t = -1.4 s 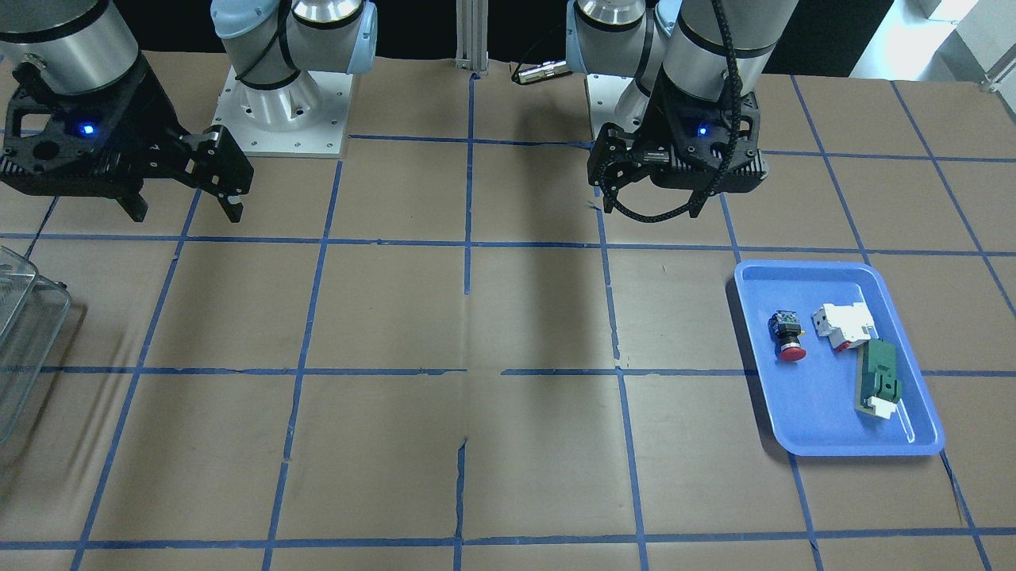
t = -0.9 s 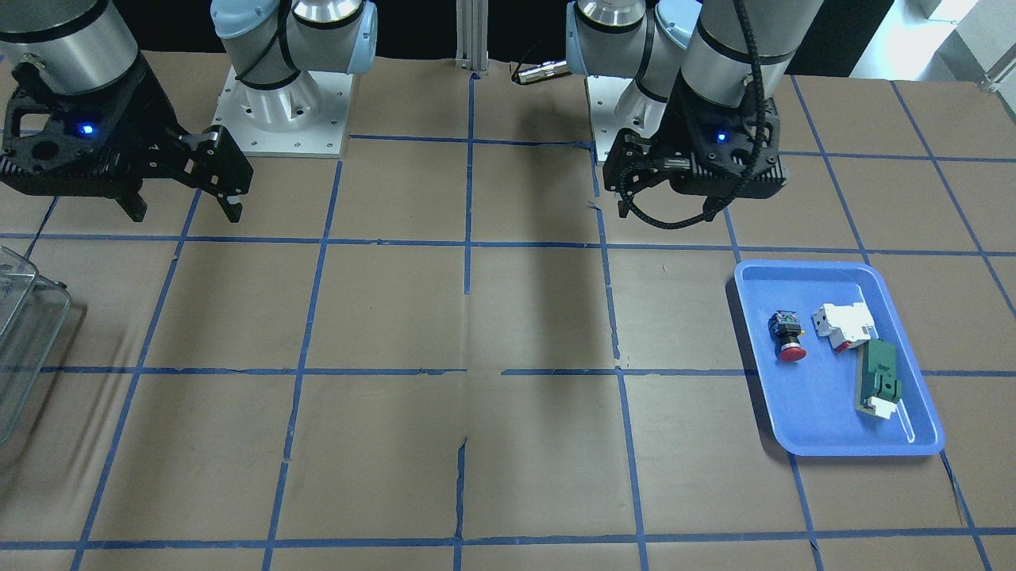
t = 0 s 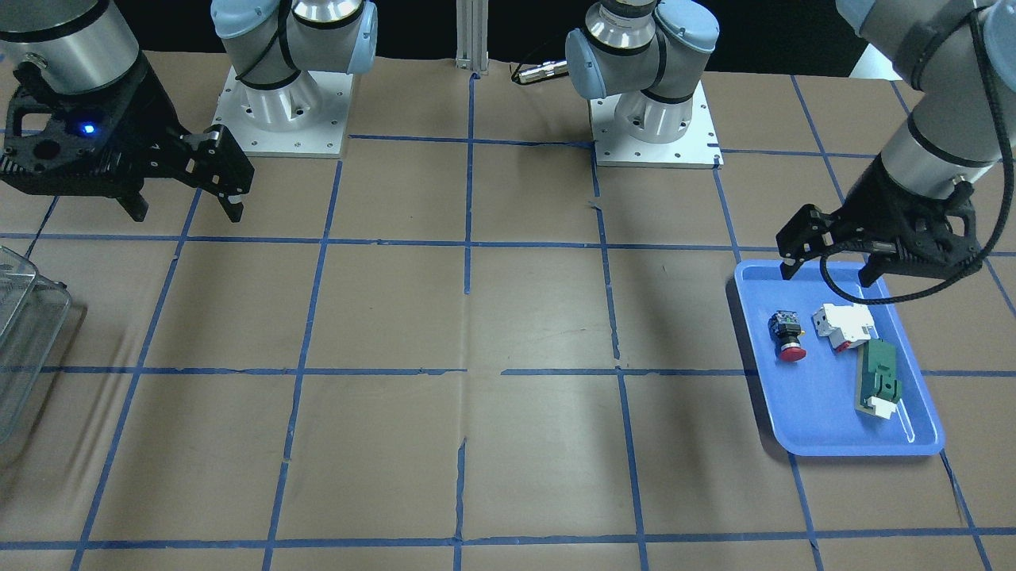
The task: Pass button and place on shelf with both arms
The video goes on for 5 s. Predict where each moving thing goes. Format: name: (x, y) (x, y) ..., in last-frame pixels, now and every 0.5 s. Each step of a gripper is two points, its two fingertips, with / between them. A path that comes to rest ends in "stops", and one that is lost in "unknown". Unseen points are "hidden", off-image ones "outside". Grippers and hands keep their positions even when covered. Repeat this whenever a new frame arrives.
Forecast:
red push button: (787, 335) (787, 335) (787, 335) (787, 335) (787, 335) (787, 335) (792, 336) (804, 336) (819, 335) (723, 301) (639, 274)
robot's left gripper: (854, 280)/(783, 274) (825, 317)/(767, 311) (812, 308)/(759, 301) (809, 311)/(758, 306) (808, 320)/(760, 314) (806, 328)/(763, 323) (795, 329)/(769, 326) (819, 337)/(794, 333) (827, 328)/(797, 317) (748, 297)/(718, 276) (659, 285)/(639, 258)
robot's right gripper: (236, 217)/(149, 216) (236, 217)/(149, 216) (236, 217)/(149, 216) (236, 217)/(149, 216) (236, 217)/(149, 216) (237, 217)/(149, 215) (236, 216)/(149, 215) (238, 217)/(150, 216) (234, 212)/(146, 210) (227, 207)/(136, 205) (219, 188)/(125, 188)

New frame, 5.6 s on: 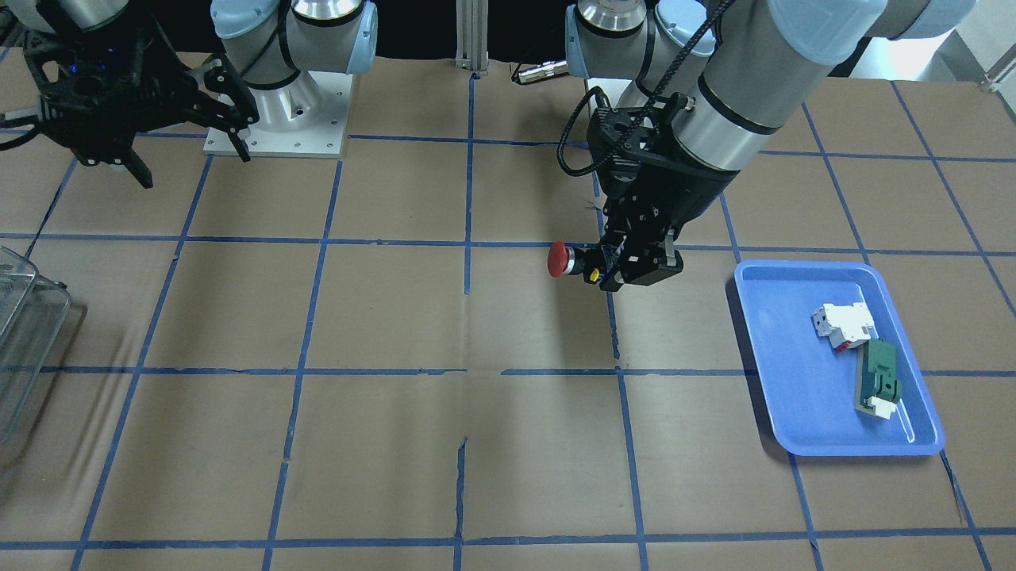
red push button: (578, 262) (535, 253) (492, 245) (453, 236) (433, 220) (425, 215) stops
robot's left gripper: (605, 286)/(598, 259) (550, 291)/(548, 265) (507, 280)/(506, 255) (475, 265)/(478, 241) (451, 250)/(456, 228) (443, 248)/(448, 225) stops
robot's right gripper: (245, 159)/(155, 182) (267, 158)/(196, 209) (303, 148)/(266, 214) (354, 164)/(338, 229) (387, 195)/(372, 255) (402, 174)/(387, 233) (405, 159)/(389, 217) (407, 176)/(392, 236) (428, 174)/(414, 235) (435, 176)/(423, 234) (437, 193)/(431, 225)

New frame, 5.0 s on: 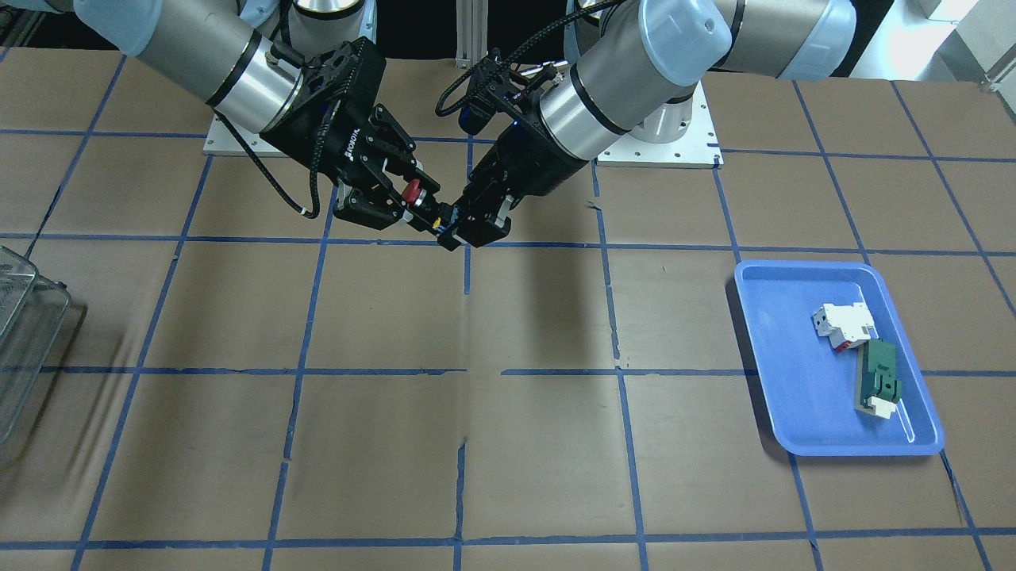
red push button: (429, 211) (418, 215) (406, 219) (397, 222) hidden hidden hidden hidden hidden hidden hidden
robot's left gripper: (443, 243)/(449, 220) (425, 240)/(433, 201) (457, 250)/(458, 198) (531, 252)/(517, 196) (675, 248)/(621, 198) (725, 231)/(649, 218) (722, 230)/(645, 227) (708, 228)/(632, 227) (691, 225)/(617, 222) stops
robot's right gripper: (437, 193)/(431, 225) (436, 194)/(430, 222) (433, 198)/(427, 222) (391, 222)/(383, 246) (218, 273)/(199, 295) outside outside outside outside outside outside

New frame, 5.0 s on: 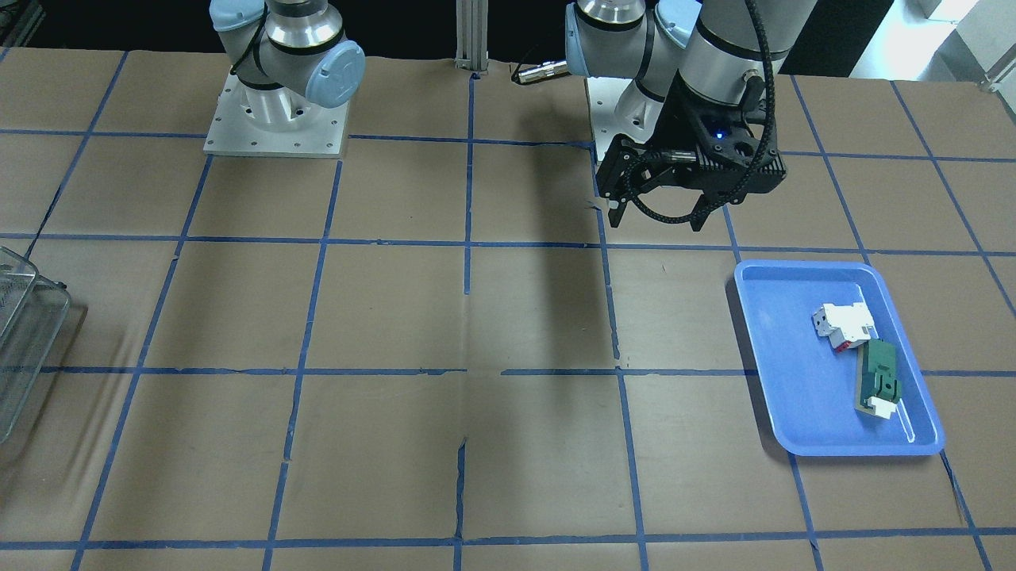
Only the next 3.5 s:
robot's right gripper: outside (235, 193)/(159, 239) (285, 237)/(199, 267) (230, 258)/(140, 272) (232, 239)/(147, 243) (237, 230)/(153, 233) stops

